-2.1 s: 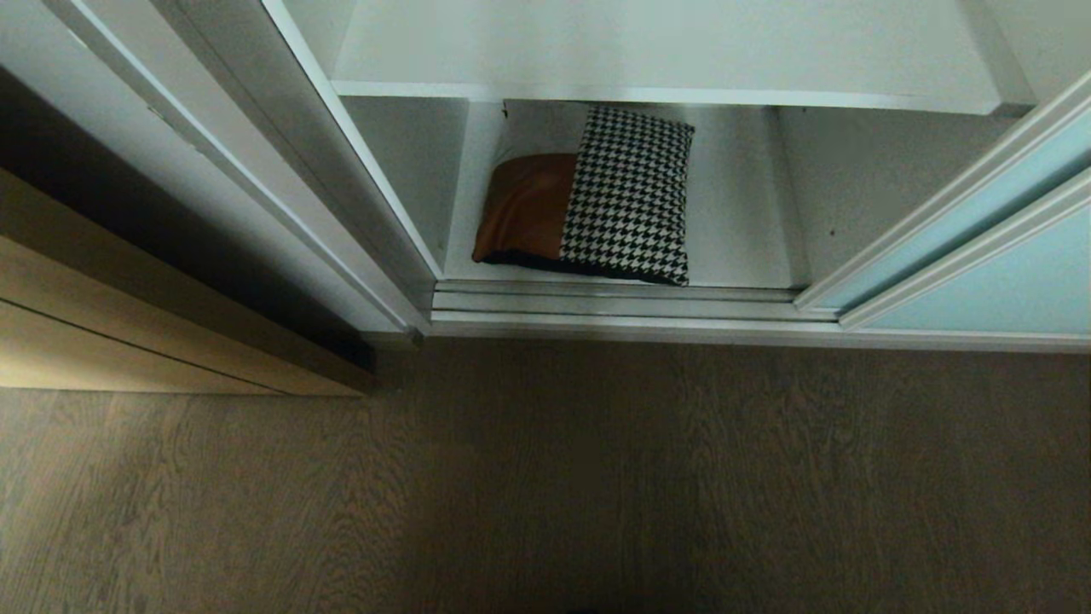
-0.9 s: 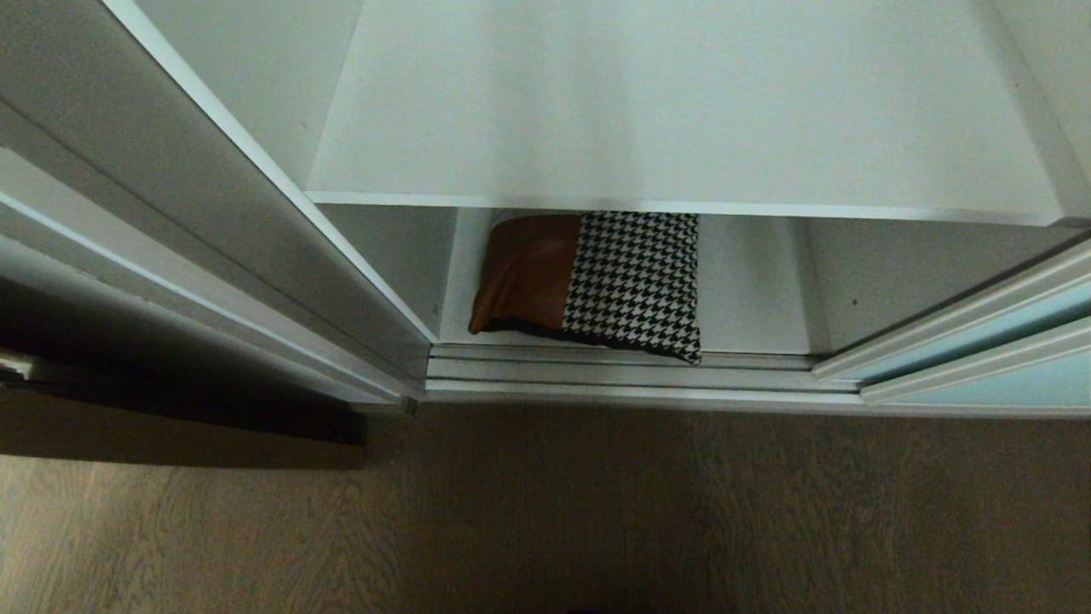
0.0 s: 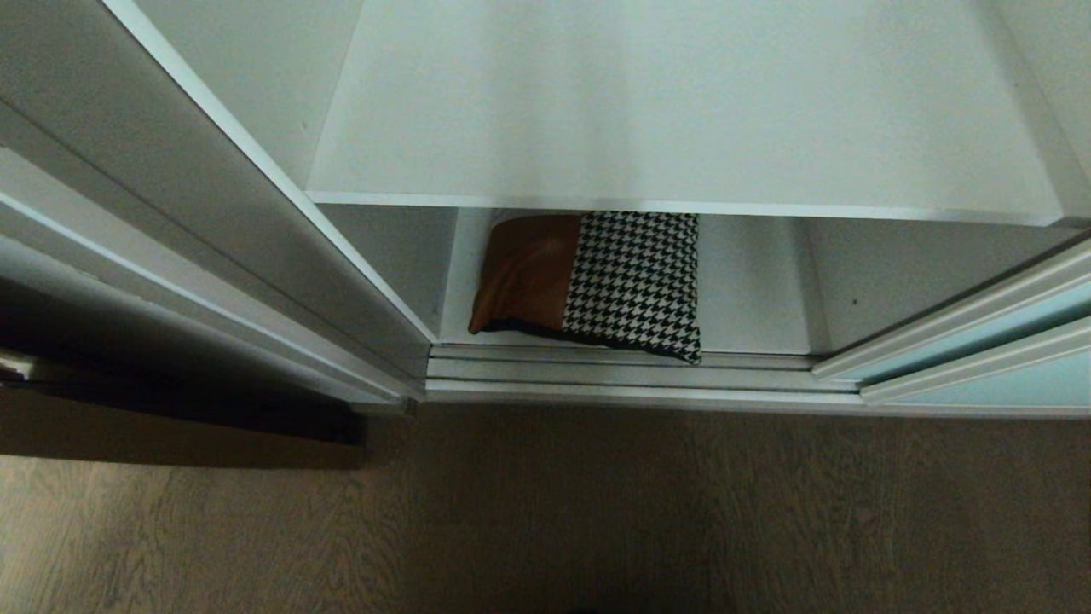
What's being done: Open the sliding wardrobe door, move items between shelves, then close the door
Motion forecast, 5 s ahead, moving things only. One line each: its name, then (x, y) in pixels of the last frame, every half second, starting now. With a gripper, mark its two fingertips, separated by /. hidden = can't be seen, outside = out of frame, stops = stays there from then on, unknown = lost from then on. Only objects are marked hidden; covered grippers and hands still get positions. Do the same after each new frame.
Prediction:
robot's right gripper: outside outside outside outside (931, 534)/(932, 534) (849, 502)/(850, 502) (798, 475)/(799, 475) (758, 451)/(759, 452) (722, 443)/(724, 443) (697, 407)/(723, 415) (673, 360)/(707, 369)

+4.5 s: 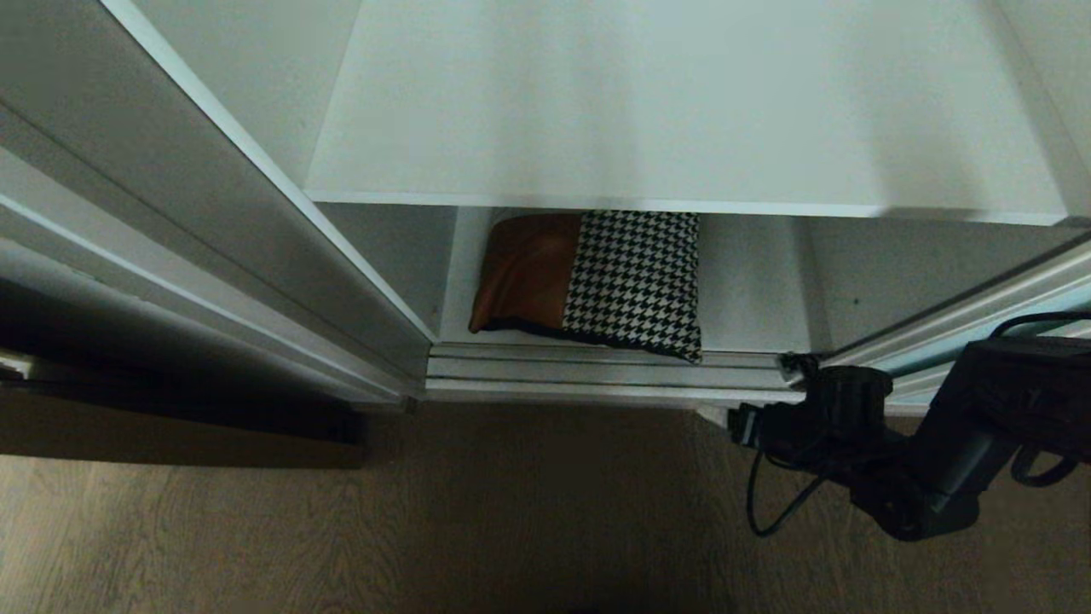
brown and houndstooth cushion: (590, 259) (590, 259) (590, 259) (590, 259) (590, 259) (590, 259) (590, 259) (587, 257) (596, 271) (612, 292) (621, 296)
robot's right gripper: (699, 410)/(723, 417) (675, 362)/(709, 371) (660, 339)/(696, 349) (665, 339)/(703, 348) (656, 345)/(694, 354) (645, 342)/(682, 351) (648, 339)/(683, 347) (664, 343)/(665, 343) (675, 358)/(678, 359) (690, 392)/(693, 393) (708, 392)/(711, 393)

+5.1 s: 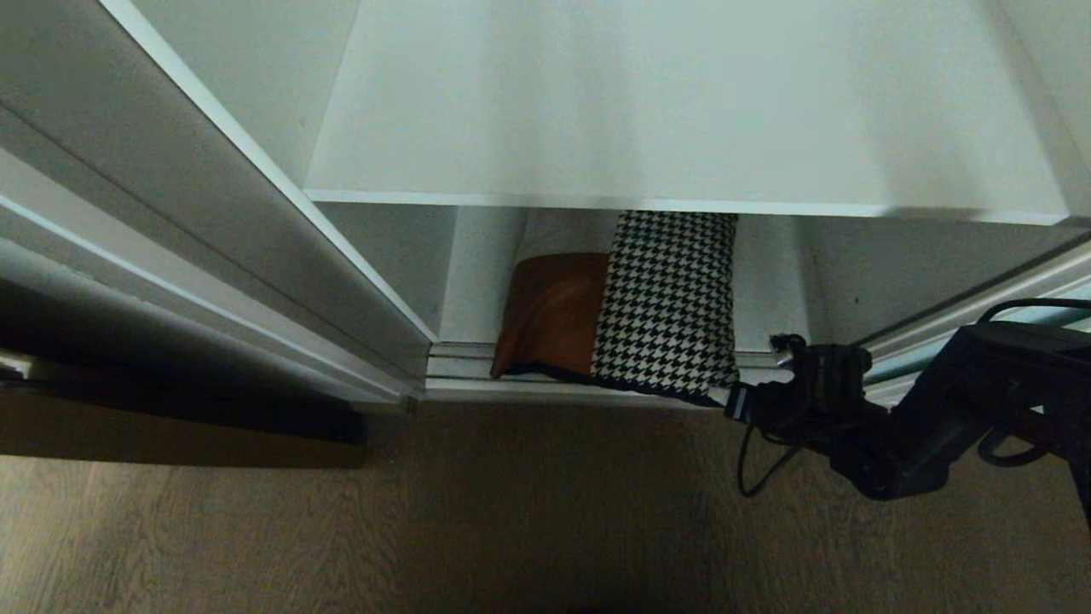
robot's left gripper: outside outside outside (222, 519)/(224, 518) (400, 488)/(401, 487) (467, 459)/(468, 459) (481, 440)/(492, 438) (493, 411)/(527, 403) (508, 389)/(549, 385) (519, 372)/(564, 372) (529, 370)/(554, 370)
robot's right gripper: (710, 391)/(713, 392) (726, 383)/(729, 384) (734, 380)/(737, 381) (738, 381)/(741, 382) (738, 381)/(741, 382) (735, 383)/(737, 385) stops

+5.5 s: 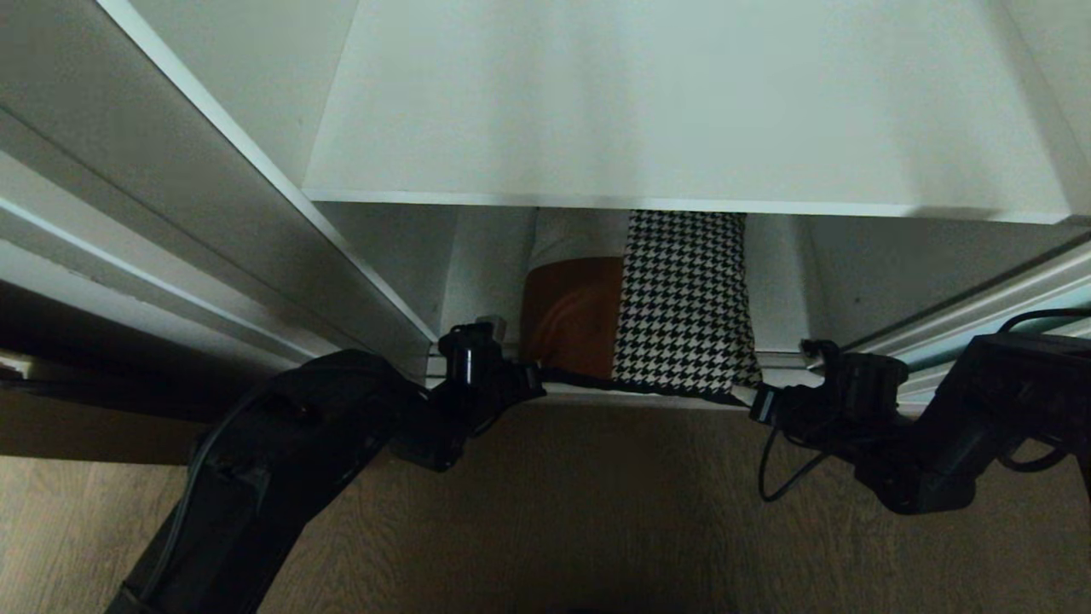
brown and houndstooth cushion: (639, 298) (632, 307) (633, 317) (635, 338) (644, 370) (652, 414) (664, 427) (674, 428) (683, 429) stops
robot's left gripper: (533, 362)/(535, 362) (534, 382)/(537, 382) (533, 373)/(535, 373) (533, 369)/(536, 368) (532, 362)/(535, 362) (533, 377)/(537, 377) (539, 409)/(543, 409) (533, 420)/(536, 420) (539, 411)/(543, 411) (540, 404)/(544, 404) (543, 396)/(547, 396)
robot's right gripper: (733, 391)/(736, 392) (734, 392)/(737, 393) (741, 381)/(744, 382) (747, 386)/(750, 387) (762, 397)/(765, 398) (769, 428)/(772, 428) (796, 427)/(798, 427) (842, 430)/(843, 430) (843, 421)/(845, 421) (832, 426)/(834, 426) (833, 425)/(835, 425)

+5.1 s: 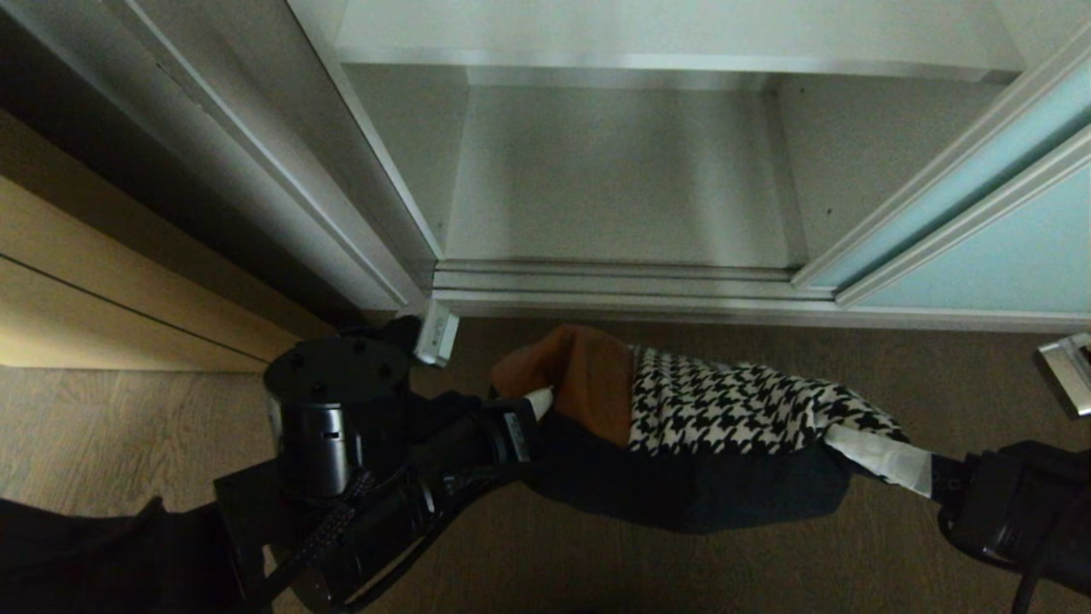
brown and houndstooth cushion: (684, 432) (684, 425) (685, 434) (687, 436) (689, 437) (690, 438) (690, 442) (689, 445) (690, 452) (692, 459) (693, 464)
robot's left gripper: (543, 392)/(547, 392) (544, 387)/(549, 387) (538, 402)/(541, 402) (523, 412)/(527, 412) (526, 404)/(529, 404) (530, 397)/(534, 397) (529, 395)/(533, 395) (530, 384)/(534, 384) (532, 385)/(536, 385) (537, 377)/(540, 377) (539, 378)/(544, 378)
robot's right gripper: (833, 425)/(835, 425) (834, 424)/(835, 425) (838, 426)/(840, 426) (856, 432)/(857, 432) (856, 443)/(857, 443) stops

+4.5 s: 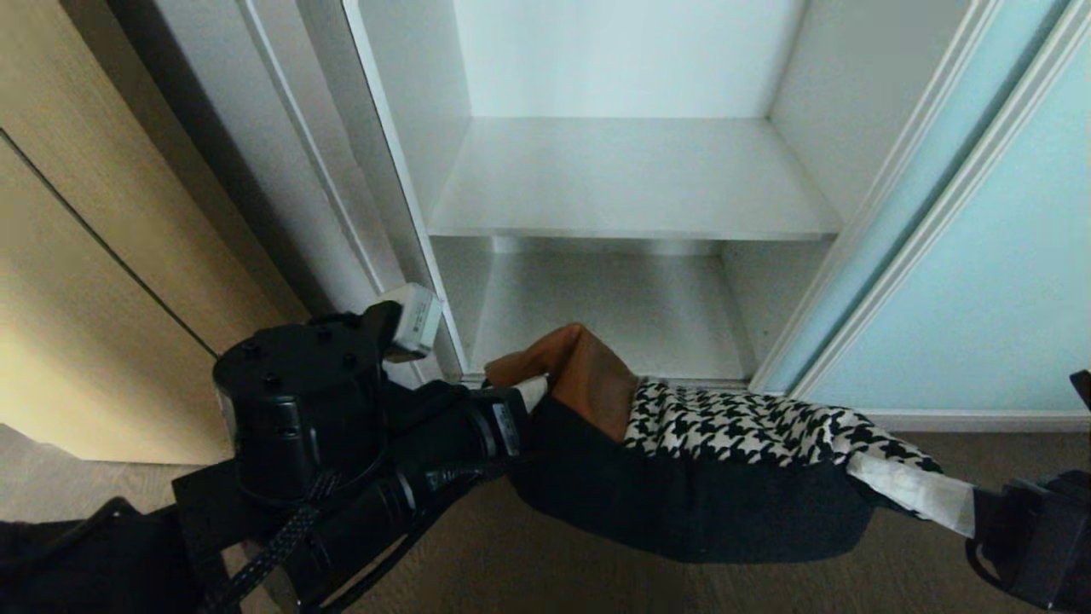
brown and houndstooth cushion: (692, 459) (693, 464) (695, 469) (696, 474) (694, 481) (693, 489) (691, 493) (690, 493) (692, 492) (699, 456) (707, 401)
robot's left gripper: (536, 379)/(540, 379) (539, 378)/(544, 378) (538, 386)/(542, 386) (538, 385)/(542, 385) (538, 385)/(542, 385) (535, 391)/(539, 391) (534, 389)/(538, 389) (531, 390)/(535, 390) (532, 393)/(536, 393) (526, 366)/(530, 366) (505, 268)/(509, 267)
robot's right gripper: (855, 451)/(856, 451) (856, 445)/(856, 445) (853, 448)/(854, 448) (853, 448)/(854, 448) (852, 446)/(853, 446) (847, 453)/(848, 453) (848, 451)/(849, 451) (845, 457)/(846, 457) (845, 457)/(846, 457) (869, 397)/(869, 397) (897, 243)/(897, 247)

